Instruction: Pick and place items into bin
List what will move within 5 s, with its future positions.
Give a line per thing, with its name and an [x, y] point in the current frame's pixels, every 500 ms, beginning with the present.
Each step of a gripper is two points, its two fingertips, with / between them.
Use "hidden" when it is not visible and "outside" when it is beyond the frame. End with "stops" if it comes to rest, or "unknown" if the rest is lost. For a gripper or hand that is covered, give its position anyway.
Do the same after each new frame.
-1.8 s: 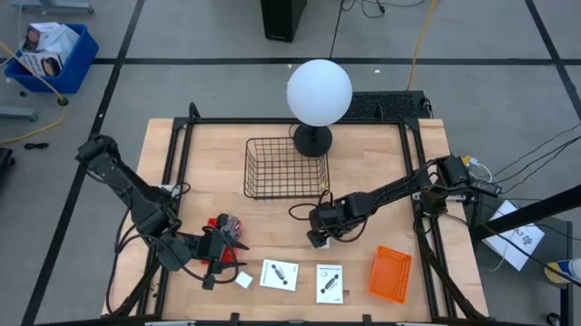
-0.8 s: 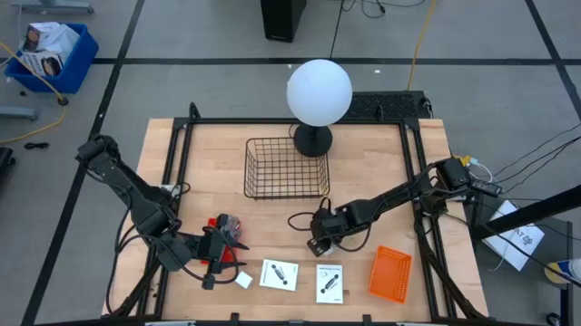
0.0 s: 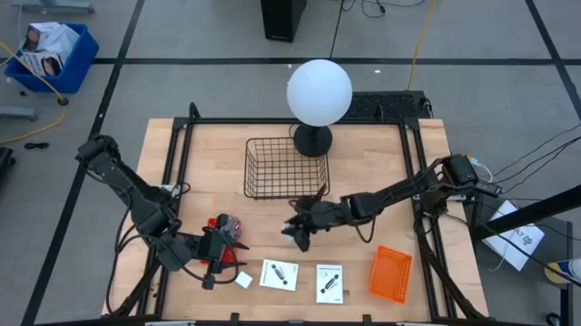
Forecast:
small white charger block: [288, 232] [287, 194] [289, 164] [281, 164] hidden hidden hidden [292, 181] stops
robot's left gripper: [250, 250]/[248, 264] [250, 250]/[247, 264] [250, 250]/[248, 264] [251, 248]/[249, 262] [250, 250]/[248, 263] [250, 250]/[248, 264] [250, 250]/[248, 264] [250, 250]/[247, 264] [249, 254]/[246, 267] [242, 264]/[236, 278] [232, 273]/[226, 287]
robot's right gripper: [281, 230]/[284, 223] [283, 196]/[286, 188] [284, 165]/[288, 157] [276, 165]/[280, 158] [279, 171]/[282, 164] [285, 180]/[288, 174] [284, 183]/[287, 176] [280, 179]/[284, 167] [267, 207]/[268, 192] [254, 273]/[254, 258] [254, 285]/[254, 272]

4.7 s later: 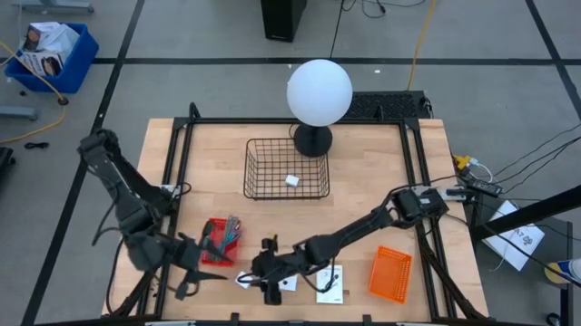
small white charger block: [243, 280] [243, 280] [243, 280] [243, 280] [243, 280] hidden hidden [258, 254] [266, 201] [273, 149] [275, 163]
robot's left gripper: [233, 264]/[228, 279] [234, 267]/[230, 280] [244, 268]/[241, 280] [244, 270]/[238, 287] [249, 272]/[242, 288] [250, 270]/[245, 284] [253, 270]/[249, 283] [263, 246]/[260, 260] [273, 193]/[275, 205] [273, 144]/[278, 154] [283, 155]/[288, 164]
robot's right gripper: [250, 284]/[250, 270] [270, 285]/[270, 271] [292, 286]/[293, 272] [295, 284]/[297, 271] [295, 283]/[297, 271] [295, 283]/[297, 272] [295, 283]/[297, 272] [296, 281]/[298, 269] [307, 278]/[310, 266] [311, 275]/[314, 263] [312, 275]/[315, 264]

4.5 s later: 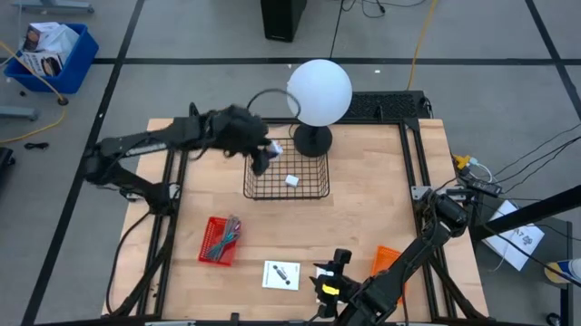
small white charger block: [273, 149] [275, 163] [276, 177] [275, 188] stops
robot's left gripper: [273, 144]/[278, 154] [283, 155]/[288, 164] [282, 168]/[285, 177] [284, 176]/[286, 182] [282, 175]/[283, 180] [276, 184]/[276, 190] [274, 233]/[273, 240] [276, 278]/[276, 279] [294, 290]/[294, 290] [312, 286]/[312, 286] [310, 283]/[310, 283]
robot's right gripper: [311, 275]/[314, 263] [312, 275]/[315, 264] [312, 276]/[315, 264] [311, 277]/[315, 265] [310, 275]/[313, 263] [309, 274]/[312, 263] [310, 273]/[313, 262] [314, 274]/[315, 273] [334, 278]/[334, 278] [340, 277]/[340, 277] [348, 277]/[348, 277]

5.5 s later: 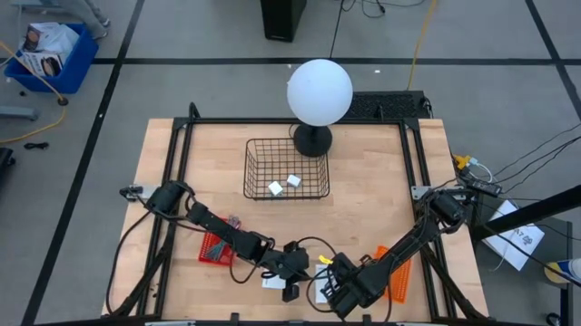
tall white watch booklet: [330, 283] [330, 286] [330, 289] [328, 288] [324, 283] [320, 279] [319, 282] [317, 284] [316, 289] [320, 282] [322, 276]
robot's left gripper: [309, 280]/[309, 280] [306, 281]/[306, 282] [307, 283]/[307, 283] [311, 279]/[311, 279] [302, 286]/[302, 287] [299, 290]/[299, 290] [300, 291]/[300, 292] [301, 300]/[301, 301] [298, 296]/[298, 297] stops
robot's right gripper: [343, 278]/[343, 278] [337, 279]/[337, 279] [339, 273]/[339, 273] [331, 290]/[331, 290] [326, 275]/[326, 275] [319, 279]/[320, 279] [325, 275]/[329, 269] [324, 276]/[330, 270] [327, 276]/[330, 273] [327, 271]/[327, 271] [329, 264]/[329, 264]

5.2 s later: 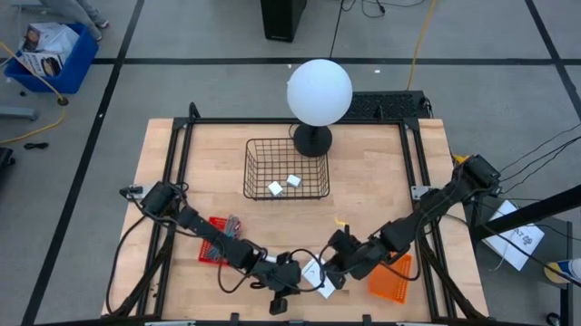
robot's left gripper: [299, 292]/[299, 294] [301, 289]/[301, 291] [293, 295]/[293, 296] [304, 282]/[304, 283] [307, 276]/[307, 276] [313, 263]/[313, 263] [311, 269]/[311, 269] [311, 270]/[311, 271] [310, 275]/[310, 276] stops
robot's right gripper: [323, 268]/[323, 268] [317, 283]/[316, 274] [322, 279]/[323, 272] [335, 269]/[338, 264] [335, 271]/[335, 271] [329, 279]/[329, 279] [333, 274]/[333, 274] [342, 279]/[342, 279] [329, 264]/[329, 264] [329, 270]/[329, 270] [327, 274]/[327, 274]

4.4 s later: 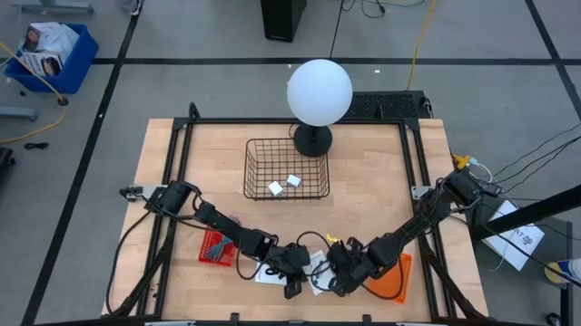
tall white watch booklet: [322, 272] [319, 274] [316, 276] [317, 284] [324, 297] [325, 293] [322, 278] [320, 263] stops
robot's left gripper: [309, 276]/[309, 276] [307, 277]/[307, 278] [307, 278]/[307, 279] [308, 277]/[308, 278] [315, 275]/[315, 277] [312, 280]/[312, 281] [313, 280]/[313, 281] [316, 273]/[316, 274] [302, 256]/[302, 256] stops
robot's right gripper: [328, 269]/[328, 269] [328, 272]/[328, 272] [325, 273]/[325, 273] [316, 276]/[316, 276] [318, 273]/[318, 273] [334, 298]/[334, 298] [333, 273]/[333, 273] [329, 258]/[329, 258] [336, 272]/[336, 272] [328, 266]/[328, 266] [321, 263]/[321, 263]

